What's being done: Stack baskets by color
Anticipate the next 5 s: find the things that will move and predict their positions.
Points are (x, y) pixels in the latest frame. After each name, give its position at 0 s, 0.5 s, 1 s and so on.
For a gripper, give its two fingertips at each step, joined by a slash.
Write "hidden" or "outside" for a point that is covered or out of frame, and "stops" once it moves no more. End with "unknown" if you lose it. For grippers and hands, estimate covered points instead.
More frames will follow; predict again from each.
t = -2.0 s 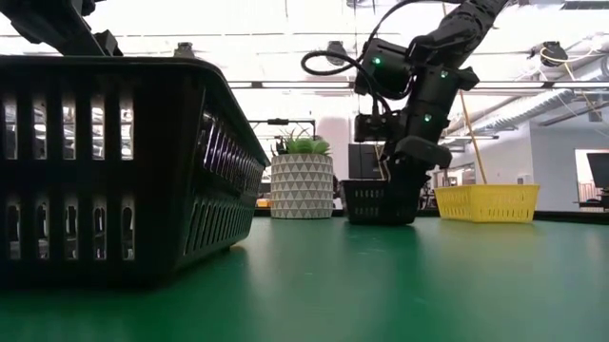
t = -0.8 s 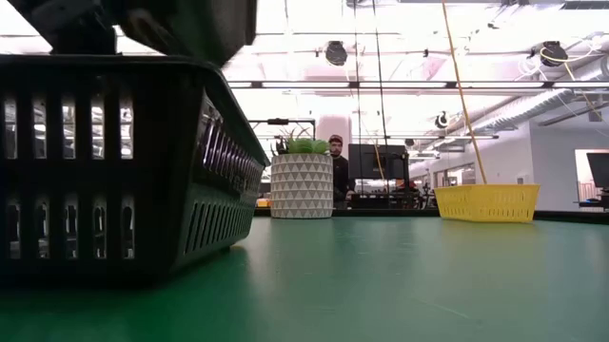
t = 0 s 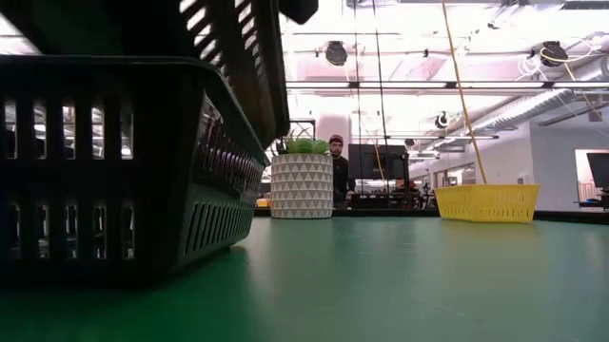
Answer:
black slotted basket: (157, 66) (166, 98) (162, 133) (157, 156) (205, 166) (293, 184) (347, 195) (365, 198) stops
black slotted basket: (122, 169) (138, 177) (148, 184) (154, 182) (202, 187) (293, 197) (347, 202) (365, 203) stops
yellow slotted basket: (486, 202) (486, 202) (486, 202) (486, 202) (486, 202) (486, 202) (486, 202) (486, 202) (486, 202) (482, 198) (449, 166)
robot's left gripper: (136, 104)/(134, 95) (134, 103)/(132, 94) (133, 103)/(130, 93) (130, 102)/(127, 92) (131, 102)/(127, 92) (129, 104)/(125, 95) (119, 112)/(116, 106) (113, 111)/(108, 103) (112, 110)/(106, 102) (127, 98)/(124, 93) (138, 96)/(133, 90)
robot's right gripper: outside (119, 69)/(120, 70) (106, 38)/(163, 94) (188, 24)/(221, 64) (203, 185)/(224, 199) (319, 240)/(321, 236) (374, 225)/(371, 219) (375, 174)/(374, 170) (460, 146)/(458, 144) (503, 178)/(497, 174) (492, 202)/(486, 196)

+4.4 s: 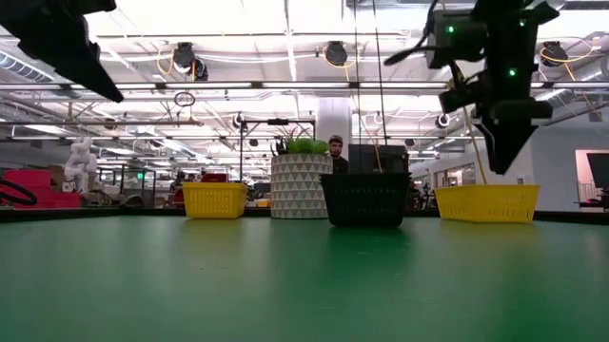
yellow slotted basket: (486, 202) (454, 171) (421, 139) (359, 110) (257, 88) (249, 102) (243, 127) (230, 159) (218, 192) (215, 199) (215, 199)
robot's left gripper: (123, 101)/(119, 95) (140, 90)/(135, 83) (149, 106)/(147, 106) (172, 56)/(175, 51) (166, 22)/(166, 11) (171, 11)/(179, 5) (197, 34)/(199, 32) (191, 55)/(193, 53) (187, 56)/(187, 52) (157, 132)/(165, 131) (173, 167)/(186, 163)
robot's right gripper: (501, 174)/(495, 171) (495, 200)/(487, 193) (472, 206)/(472, 206) (326, 64)/(326, 64) (237, 75)/(237, 75) (236, 92)/(236, 92) (226, 76)/(226, 76) (197, 152)/(196, 154) (277, 80)/(269, 99) (349, 73)/(340, 87) (371, 61)/(366, 77)

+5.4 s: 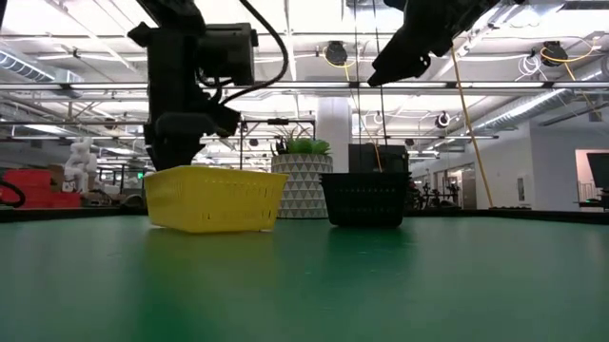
yellow slotted basket: (215, 199) (213, 152) (203, 140) (206, 163) (209, 178) (209, 184) (211, 185) (219, 191) (218, 197) stops
robot's left gripper: (176, 199)/(180, 201) (198, 148)/(198, 148) (208, 117)/(208, 117) (210, 151)/(210, 151) (216, 166)/(215, 166) (211, 160)/(210, 166) (219, 162)/(218, 165) (213, 176)/(213, 176) (212, 158)/(212, 159) (228, 148)/(228, 147) (192, 198)/(192, 199)
robot's right gripper: (374, 64)/(369, 80) (377, 68)/(373, 85) (339, 7)/(336, 22) (335, 27)/(339, 35) (341, 47)/(345, 54) (341, 48)/(346, 55) (341, 49)/(346, 56) (341, 49)/(346, 56) (343, 53)/(348, 60) (342, 48)/(347, 57) (342, 48)/(346, 56)

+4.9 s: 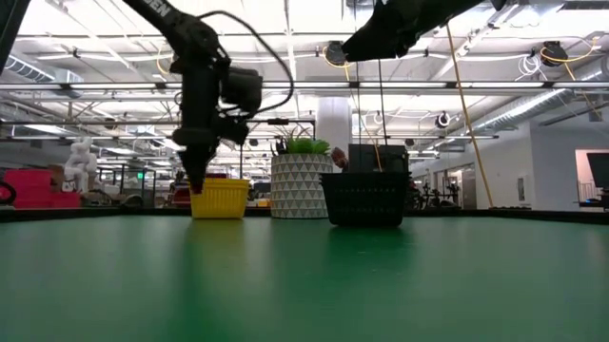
robot's left gripper: (201, 193)/(201, 193) (184, 198)/(184, 199) (178, 184)/(178, 184) (203, 108)/(203, 106) (194, 102)/(194, 101) (190, 103)/(191, 101) (188, 100)/(188, 98) (185, 99)/(185, 98) (187, 99)/(187, 98) (209, 91)/(209, 90) (219, 91)/(219, 90)
robot's right gripper: (342, 48)/(347, 56) (342, 48)/(347, 57) (347, 54)/(350, 63) (389, 133)/(373, 140) (374, 212)/(371, 205) (348, 206)/(351, 200) (358, 214)/(361, 208) (368, 220)/(371, 213) (370, 165)/(372, 165) (521, 18)/(492, 58) outside

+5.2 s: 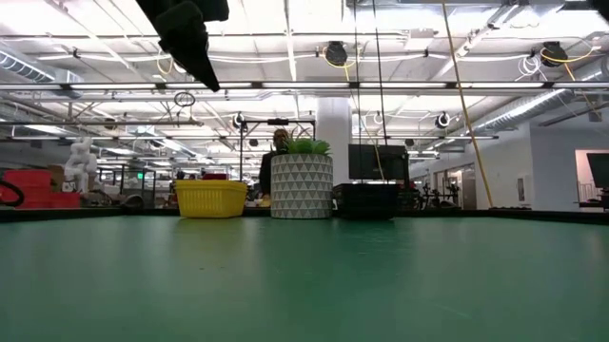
stack of red baskets: hidden (606, 161) (578, 191) (562, 195) (536, 196) (501, 197) (484, 198) (479, 198) (476, 198) (475, 199) (471, 199)
robot's right gripper: outside outside outside (531, 202)/(531, 202) (487, 203)/(487, 203) (453, 197)/(453, 197) (444, 190)/(444, 190) (421, 140)/(421, 140) (464, 184)/(464, 184) (478, 190)/(478, 190) (477, 190)/(477, 190)

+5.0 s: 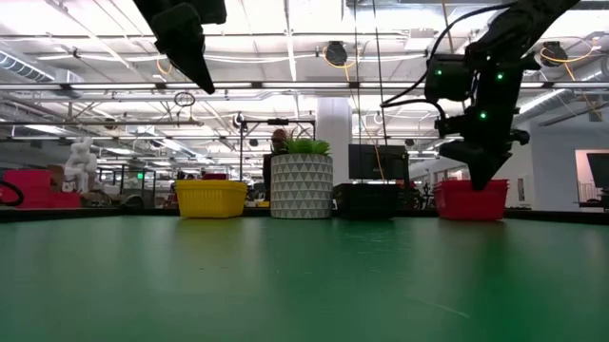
robot's left gripper: (215, 93)/(215, 92) (209, 96)/(209, 95) (224, 87)/(223, 85) (220, 53)/(219, 50) (166, 53)/(165, 49) (164, 97)/(163, 94) (157, 110)/(157, 109) stops
robot's right gripper: (477, 190)/(477, 190) (488, 191)/(489, 191) (476, 187)/(477, 186) (409, 93)/(409, 93) (438, 70)/(438, 71) (462, 80)/(461, 80) (470, 96)/(469, 96) (475, 99)/(475, 100) stops

